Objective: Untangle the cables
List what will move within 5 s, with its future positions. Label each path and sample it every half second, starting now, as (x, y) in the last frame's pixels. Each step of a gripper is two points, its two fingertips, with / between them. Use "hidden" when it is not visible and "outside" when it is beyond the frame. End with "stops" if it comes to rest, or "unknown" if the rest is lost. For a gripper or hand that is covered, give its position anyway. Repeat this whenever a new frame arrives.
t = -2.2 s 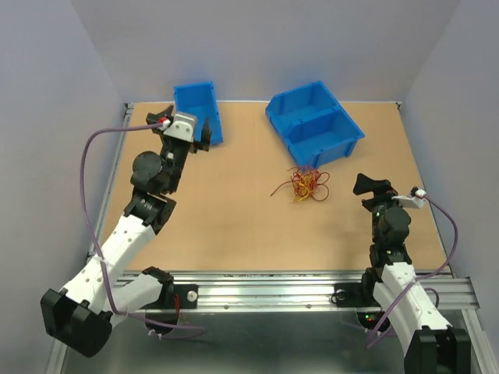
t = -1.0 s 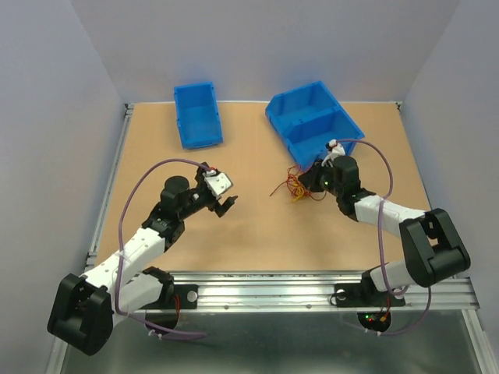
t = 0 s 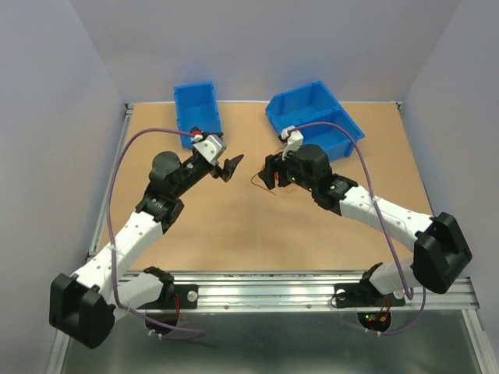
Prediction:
bright red cable: (281, 173) (278, 171) (273, 170) (267, 169) (265, 173) (271, 179) (279, 181) (287, 180) (296, 158) (293, 136) (261, 154)
dark red cable: (272, 178) (271, 178) (264, 181) (258, 185) (254, 189) (264, 189) (277, 190) (280, 189) (283, 170) (278, 150) (254, 199)
yellow cable: (284, 177) (281, 177) (273, 179) (266, 180) (263, 185) (269, 184) (277, 182) (283, 180) (286, 164) (275, 136) (255, 151)
short thin red wire: (281, 175) (279, 174) (272, 175) (265, 175) (263, 178) (269, 182) (279, 183) (285, 182) (291, 163) (283, 139) (253, 163)
long thin red wire: (284, 175) (281, 175) (274, 176) (267, 176) (264, 180) (271, 183) (280, 184) (287, 182) (295, 163) (292, 141) (258, 166)
thin yellow wire: (285, 182) (282, 183) (274, 184) (267, 186) (263, 191) (269, 191) (278, 188) (285, 187) (291, 173) (280, 152) (248, 199)
robot's left gripper: (224, 134)/(243, 154) (257, 148)/(272, 167) (278, 167)/(283, 173) (267, 153)/(267, 153) (265, 158)/(265, 158) (260, 154)/(271, 172) (270, 170)/(277, 188) (280, 179)/(281, 181) (275, 165)/(275, 165) (257, 127)/(257, 127) (230, 142)/(230, 142)
robot's right gripper: (258, 174)/(273, 166) (287, 161)/(303, 158) (320, 157)/(333, 158) (290, 167)/(305, 163) (264, 184)/(275, 173) (272, 173)/(272, 173) (277, 170)/(277, 170) (290, 172)/(290, 172) (304, 121)/(304, 121) (315, 85)/(315, 85) (301, 166)/(316, 160)

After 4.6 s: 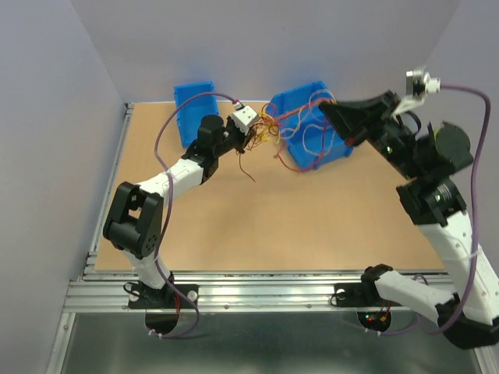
bright red cable: (292, 132) (253, 160) (244, 161) (241, 157) (239, 155) (235, 167) (235, 180) (233, 182) (217, 165) (234, 165) (239, 172)
dark red cable: (277, 146) (248, 211) (245, 222) (248, 218) (251, 215) (244, 224) (239, 234) (239, 234) (232, 216) (222, 205) (218, 207)
yellow cable: (273, 131) (250, 156) (243, 158) (239, 154) (238, 155) (231, 174) (228, 193) (226, 194) (270, 186) (345, 180) (345, 194)
short thin red wire: (281, 136) (246, 169) (241, 176) (242, 175) (239, 175) (236, 184) (235, 192) (233, 193) (216, 168) (201, 166) (195, 179)
long thin red wire: (292, 138) (250, 172) (247, 179) (254, 178) (263, 181) (251, 189) (239, 194) (236, 196) (265, 191) (326, 181) (332, 188)
thin yellow wire: (277, 148) (240, 211) (237, 225) (241, 226) (250, 220) (233, 221) (216, 222) (216, 222) (230, 210) (270, 223) (279, 235)
robot's left gripper: (254, 132)/(254, 132) (231, 145)/(231, 145) (243, 159)/(243, 159) (208, 144)/(208, 144) (194, 134)/(198, 136) (212, 145)/(219, 151) (227, 158)/(232, 164) (225, 161)/(230, 166) (177, 140)/(183, 141) (126, 139)/(133, 136) (132, 134)/(146, 131)
robot's right gripper: (320, 101)/(320, 101) (293, 168)/(309, 163) (258, 194)/(265, 183) (295, 175)/(295, 175) (329, 179)/(330, 179) (286, 204)/(299, 195) (247, 204)/(255, 189) (237, 192)/(240, 187) (264, 178)/(264, 178) (357, 173)/(357, 173) (361, 181)/(361, 181)

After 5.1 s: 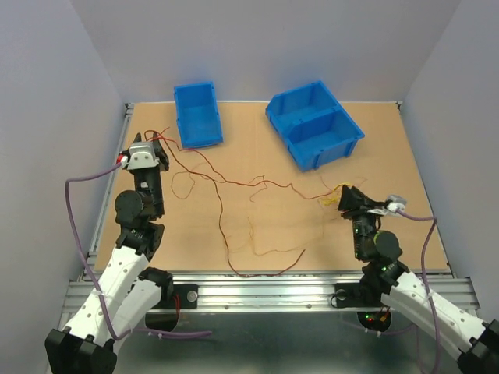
bright red cable: (238, 173) (225, 178) (228, 182) (228, 174) (136, 97) (97, 105) (140, 127) (182, 149) (185, 159) (217, 175) (241, 189)
dark red cable: (218, 207) (228, 218) (231, 221) (233, 224) (234, 224) (239, 223) stops
yellow cable: (341, 197) (302, 211) (292, 213) (293, 215) (279, 219) (265, 222) (269, 222) (273, 223) (273, 221) (269, 221) (268, 217)
short thin red wire: (194, 182) (205, 182) (207, 182) (208, 185) (214, 183) (225, 185) (227, 185) stops
long thin red wire: (329, 191) (317, 200) (316, 204) (316, 204) (296, 204) (285, 201) (286, 205) (287, 208) stops
thin yellow wire: (279, 237) (272, 242) (271, 243) (271, 243) (264, 246) stops
robot's left gripper: (139, 132)/(154, 131) (166, 132)/(181, 136) (176, 135)/(189, 139) (178, 119)/(178, 119) outside outside (56, 25)/(56, 25) (154, 80)/(154, 80) (108, 66)/(108, 66) (173, 97)/(173, 97) (236, 164)/(237, 166)
robot's right gripper: (342, 184)/(349, 185) (276, 202)/(289, 189) (233, 198)/(238, 180) (204, 180)/(206, 172) (229, 202)/(230, 200) (260, 223)/(261, 221) (264, 212)/(264, 212) (247, 208)/(256, 194) (234, 201)/(236, 198) (234, 190)/(234, 190) (246, 168)/(246, 168)

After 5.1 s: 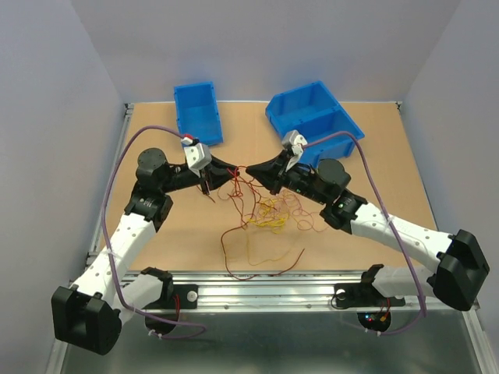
bright red cable: (245, 191) (242, 189) (238, 190) (236, 189) (228, 169) (203, 96) (203, 92) (203, 106) (201, 113) (200, 118) (198, 117)
yellow cable: (267, 217) (267, 217) (267, 217) (267, 217) (262, 219) stops
robot's left gripper: (239, 168)/(240, 172) (244, 175)/(245, 184) (247, 179)/(247, 179) (244, 172)/(244, 172) (236, 157)/(236, 157) (171, 23)/(171, 23) (203, 66)/(203, 66) (176, 79)/(176, 79) (188, 97)/(188, 97) (182, 109)/(184, 109) (176, 94)/(199, 98)
robot's right gripper: (246, 168)/(246, 168) (239, 167)/(239, 167) (232, 170)/(232, 170) (240, 186)/(248, 171) (237, 196)/(239, 193) (237, 207)/(240, 203) (249, 180)/(254, 175) (266, 129)/(274, 126) (272, 138)/(279, 135) (274, 143)/(282, 140) (262, 160)/(274, 154)

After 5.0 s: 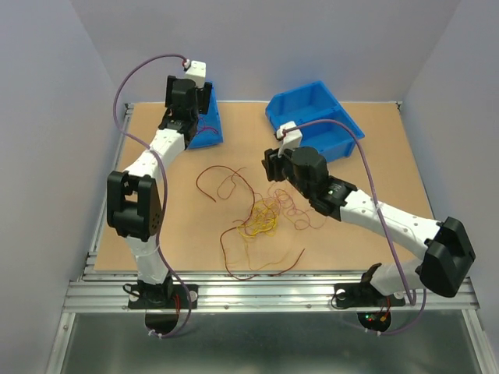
dark red cable: (239, 223) (239, 223) (242, 223) (253, 223) (253, 223) (254, 223) (254, 220) (252, 214) (250, 216) (248, 216) (246, 209)
short thin red wire: (230, 184) (230, 184) (234, 184) (253, 182) (254, 182) (255, 181) (256, 174) (253, 160) (248, 165) (242, 168) (243, 164)
robot's left gripper: (176, 94)/(199, 98) (219, 140)/(238, 155) (225, 157)/(241, 170) (227, 162)/(241, 177) (231, 158)/(243, 174) (246, 153)/(255, 167) (252, 164)/(252, 164) (237, 127)/(237, 127) (235, 134)/(235, 134) (230, 140)/(230, 140) (228, 137)/(228, 137)
robot's right gripper: (262, 160)/(274, 154) (262, 197)/(272, 188) (265, 201)/(265, 201) (289, 186)/(289, 186) (291, 190)/(291, 190) (290, 191)/(290, 191) (289, 191)/(289, 191) (274, 197)/(286, 188) (259, 185)/(270, 170) (259, 181)/(270, 167) (258, 194)/(268, 178)

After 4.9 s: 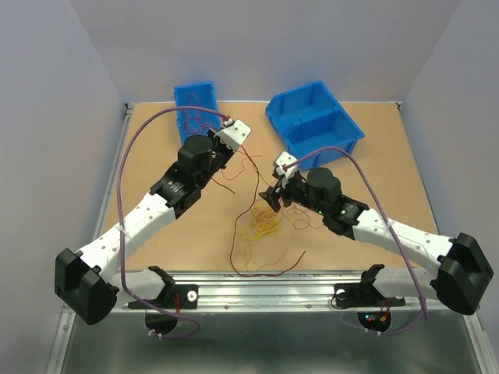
dark red cable: (246, 214) (247, 178) (246, 156) (213, 156) (166, 186) (166, 186) (168, 187) (168, 188) (172, 189) (187, 191) (197, 196)
short thin red wire: (241, 165) (255, 158) (319, 174) (326, 185) (320, 181) (249, 160) (205, 125) (199, 133) (211, 152) stops
thin yellow wire: (258, 256) (268, 245) (300, 237) (310, 235) stops
robot's left gripper: (228, 138)/(228, 138) (200, 127)/(200, 127) (141, 117)/(141, 117) (80, 126)/(80, 126) (96, 124)/(96, 124) (126, 112)/(126, 112) (129, 117)/(129, 117) (129, 117)/(129, 117) (139, 118)/(139, 118) (183, 123)/(183, 123) (217, 166)/(217, 166)
robot's right gripper: (257, 193)/(269, 176) (280, 172)/(280, 172) (378, 173)/(378, 173) (383, 172)/(383, 172) (345, 165)/(345, 165) (251, 149)/(251, 149) (200, 117)/(200, 117) (200, 94)/(216, 88) (226, 110)/(244, 101) (247, 130)/(266, 119) (260, 127)/(281, 118)

